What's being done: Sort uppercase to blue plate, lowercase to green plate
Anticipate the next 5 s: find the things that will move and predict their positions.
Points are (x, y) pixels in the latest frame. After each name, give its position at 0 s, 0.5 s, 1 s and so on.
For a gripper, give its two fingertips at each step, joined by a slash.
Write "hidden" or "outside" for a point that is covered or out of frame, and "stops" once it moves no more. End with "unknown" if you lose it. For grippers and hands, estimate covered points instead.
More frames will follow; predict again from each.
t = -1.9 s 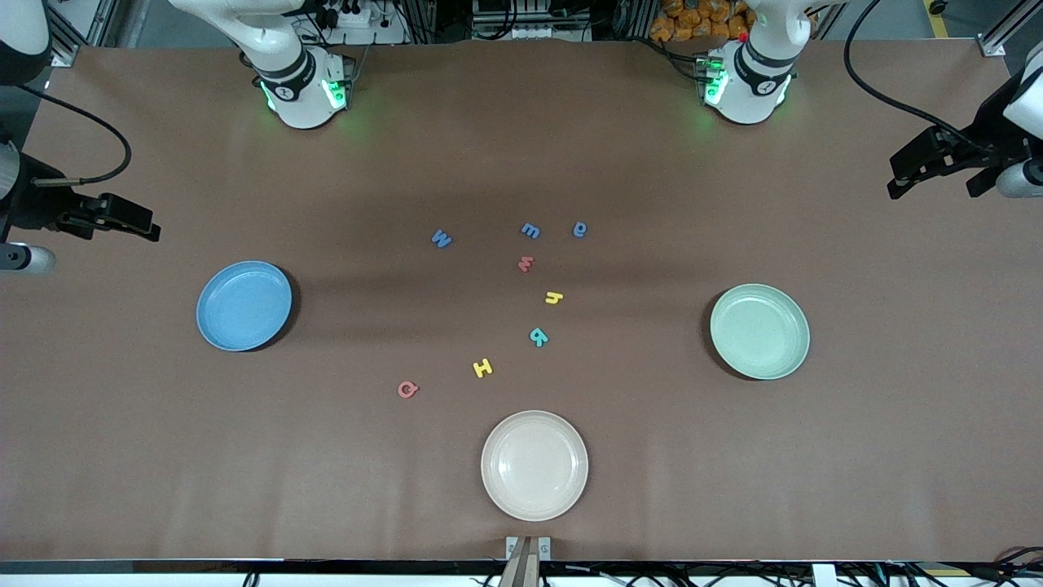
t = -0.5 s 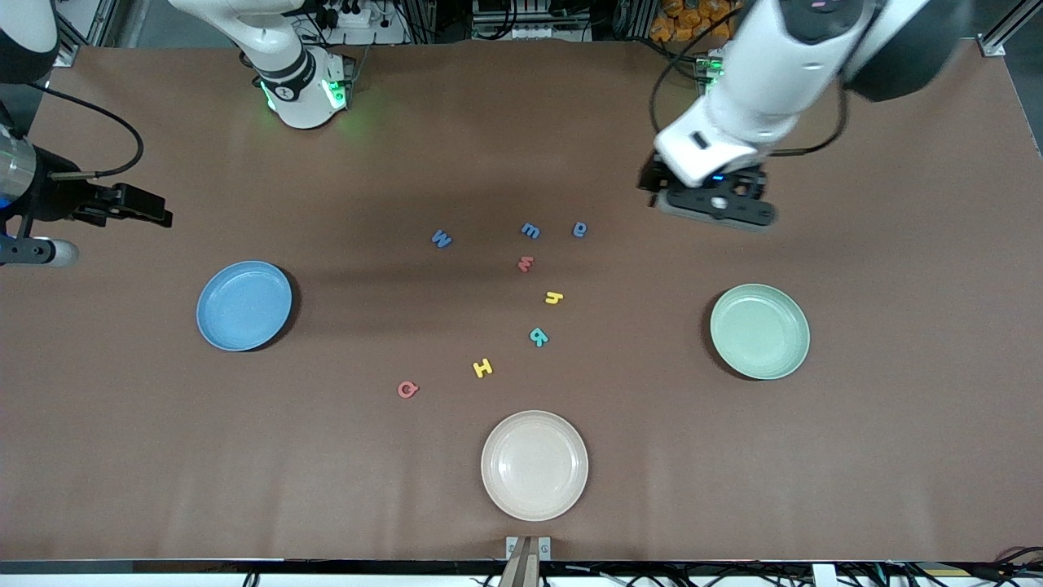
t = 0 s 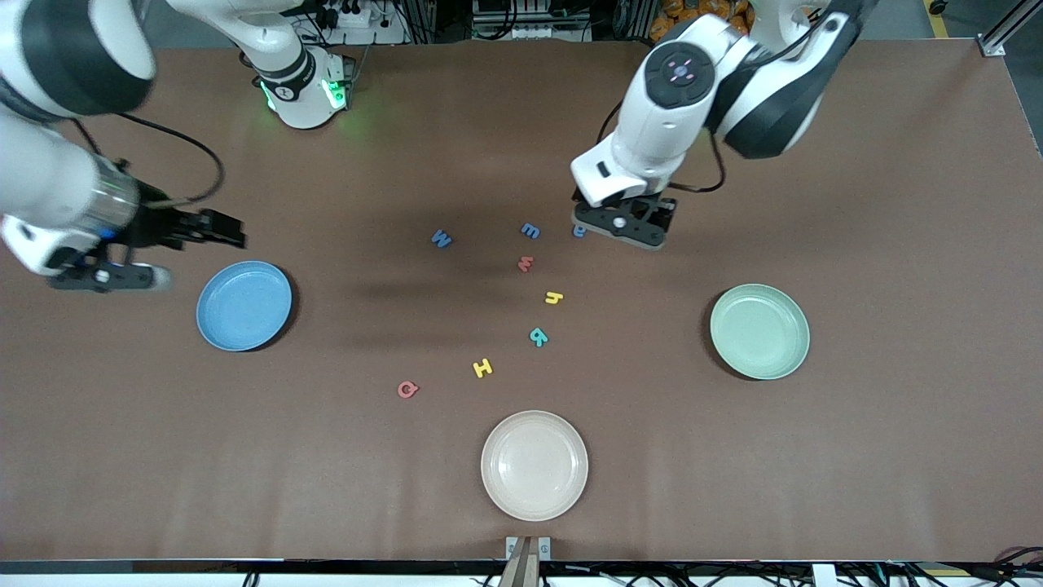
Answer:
robot's left gripper: (589, 213)/(639, 230) (543, 196)/(588, 211) (516, 205)/(556, 216) (512, 220)/(548, 233) (512, 215)/(544, 230) (514, 222)/(544, 237) (515, 224)/(544, 238) (519, 227)/(544, 239) (522, 232)/(537, 239) (547, 255)/(565, 260) (637, 262)/(658, 267)
robot's right gripper: (188, 245)/(244, 243) (298, 273)/(347, 275) (367, 262)/(411, 263) (396, 262)/(437, 262) (416, 246)/(454, 247) (416, 242)/(454, 243) (420, 238)/(457, 238) (420, 235)/(456, 237) (424, 234)/(457, 238) stops

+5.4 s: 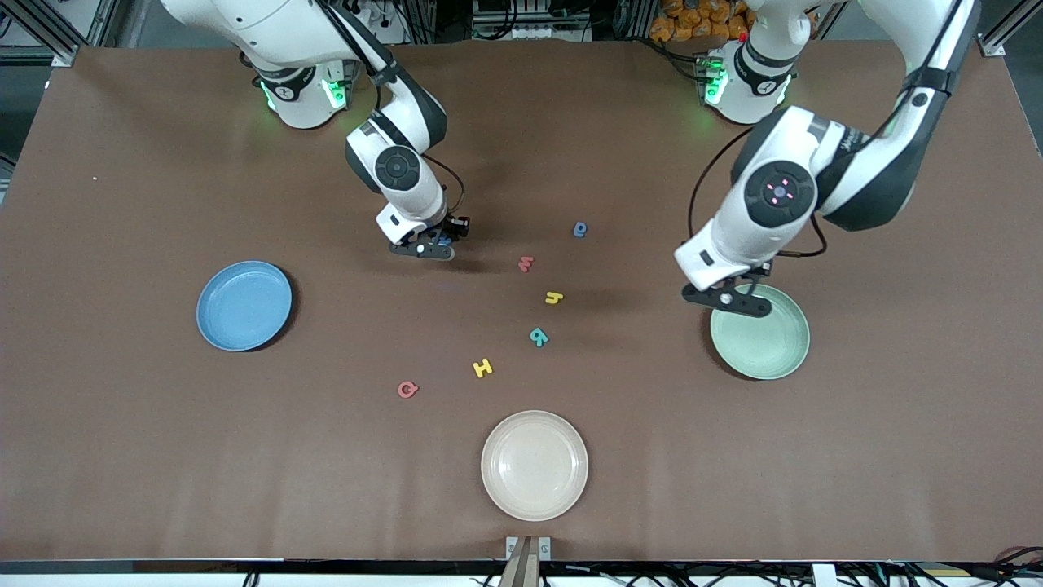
robot's left gripper: (700, 271)/(722, 275) (736, 283)/(757, 285) (752, 302)/(772, 303) (747, 323)/(778, 326) (683, 306)/(728, 316) (619, 268)/(663, 279) (582, 241)/(623, 254) (562, 221)/(598, 233) (566, 221)/(593, 231) (564, 222)/(589, 232) (566, 224)/(583, 231)
robot's right gripper: (432, 235)/(455, 237) (429, 239)/(451, 241) (423, 245)/(445, 248) (423, 244)/(446, 248) (426, 245)/(445, 247) (429, 245)/(443, 247) (429, 245)/(443, 247) (419, 244)/(434, 245) (388, 250)/(403, 250) (312, 274)/(328, 270) (265, 289)/(281, 283)

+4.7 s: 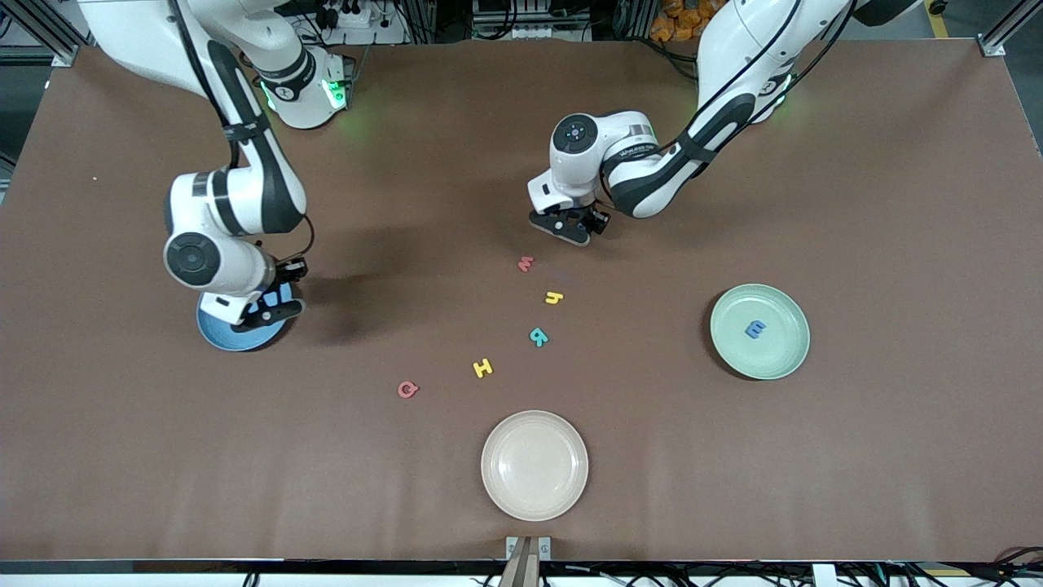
blue letter g: hidden hidden hidden (621, 279) (697, 312) hidden (772, 339) hidden (774, 341) stops
robot's left gripper: (565, 222)/(588, 232) (568, 225)/(578, 229) (570, 233)/(581, 237) (592, 262)/(605, 265) (688, 308)/(702, 311) (791, 327)/(805, 331) (772, 330)/(798, 335) (746, 330)/(796, 337) (660, 312)/(709, 319) (596, 295)/(642, 293) (542, 283)/(578, 261)
robot's right gripper: (281, 282)/(297, 277) (259, 293)/(278, 285) (260, 296)/(290, 284) (302, 308)/(333, 298) (361, 326)/(395, 316) (391, 351)/(426, 338) (393, 368)/(428, 353) (394, 385)/(427, 370) (381, 397)/(414, 382) (388, 400)/(421, 385) (392, 398)/(424, 383)

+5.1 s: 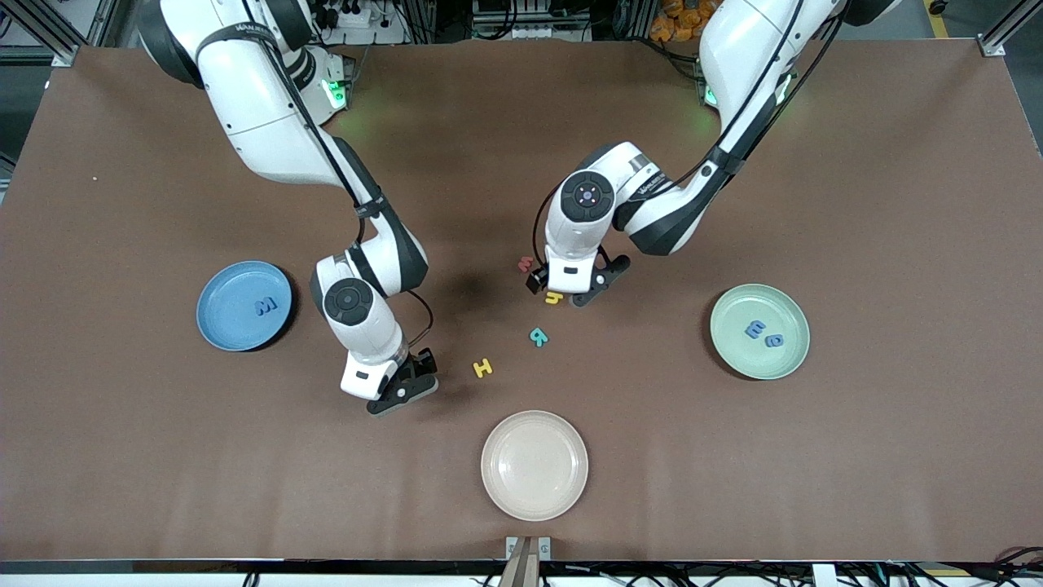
robot's left gripper: (541, 286)/(573, 258) (550, 303)/(569, 265) (558, 317)/(573, 278) (559, 317)/(574, 279) (558, 315)/(573, 278) (553, 311)/(569, 274) (553, 311)/(568, 274) (553, 305)/(563, 280) (555, 300)/(560, 290) (584, 298)/(593, 290) (693, 307)/(705, 304)
robot's right gripper: (393, 398)/(424, 383) (400, 395)/(424, 383) (402, 395)/(420, 386) (402, 395)/(420, 386) (390, 385)/(408, 375) (352, 357)/(370, 347) (313, 315)/(331, 307) (289, 287)/(307, 280) (266, 297)/(284, 288) (259, 303)/(283, 291) (265, 297)/(296, 287)

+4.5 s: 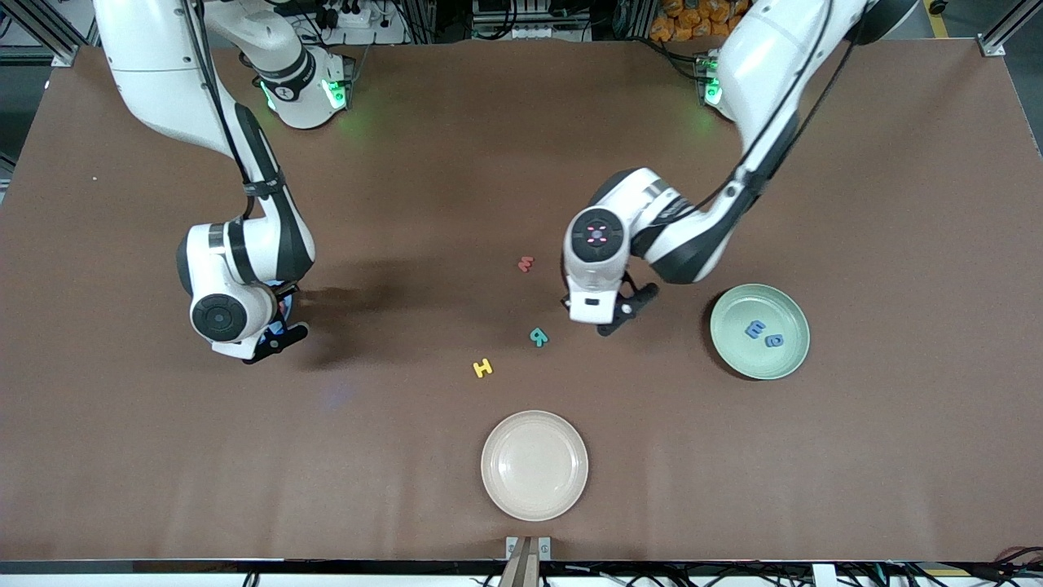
robot's left gripper: (585, 298)/(595, 290) (695, 307)/(708, 303) (749, 295)/(761, 293) (741, 293)/(773, 290) (711, 292)/(758, 290) (648, 274)/(696, 273) (638, 276)/(690, 277) (660, 274)/(719, 274) (672, 273)/(733, 272) (668, 287)/(730, 287) (662, 292)/(723, 293)
robot's right gripper: (258, 303)/(283, 291) (266, 297)/(297, 287) (324, 276)/(363, 276) (365, 293)/(414, 301) (410, 314)/(457, 322) (433, 314)/(475, 329) (447, 323)/(486, 342) (463, 333)/(501, 352) (464, 350)/(504, 364) (458, 356)/(498, 368) (458, 358)/(495, 369)

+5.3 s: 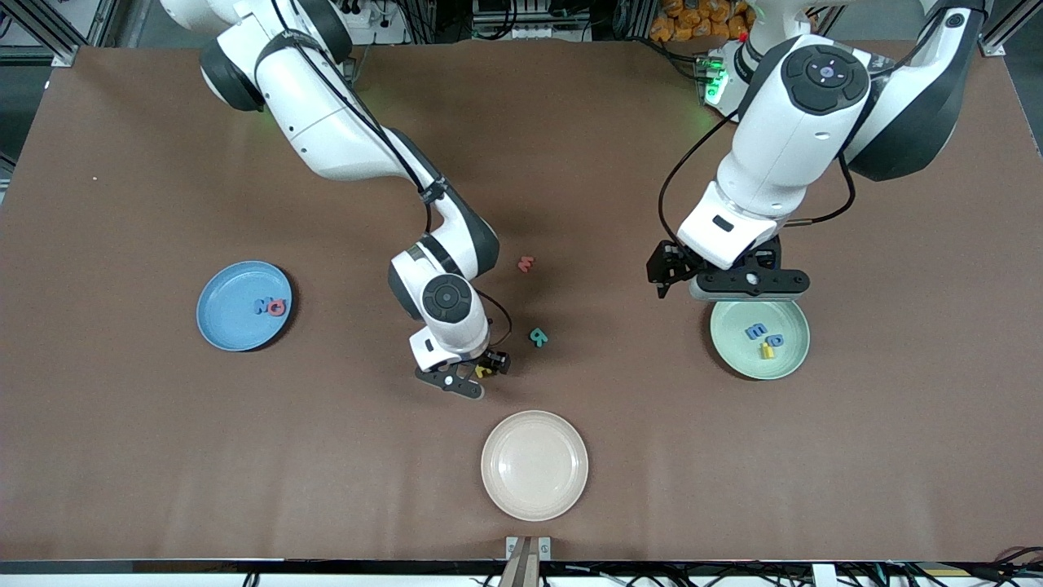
robot's left gripper: (662, 293)/(722, 294) (661, 296)/(721, 296) (660, 299)/(720, 300) (661, 300)/(721, 300) (662, 300)/(722, 301) (660, 299)/(720, 300) (621, 291)/(677, 296) (538, 256)/(585, 270) (501, 234)/(541, 251) (500, 246)/(537, 264) (503, 248)/(537, 266)
robot's right gripper: (459, 358)/(494, 370) (459, 357)/(492, 372) (461, 358)/(490, 371) (463, 359)/(488, 370) (467, 361)/(485, 369) (468, 361)/(485, 369) (453, 353)/(472, 359) (401, 352)/(422, 352) (331, 340)/(352, 336) (257, 322)/(279, 315) (219, 297)/(240, 289)

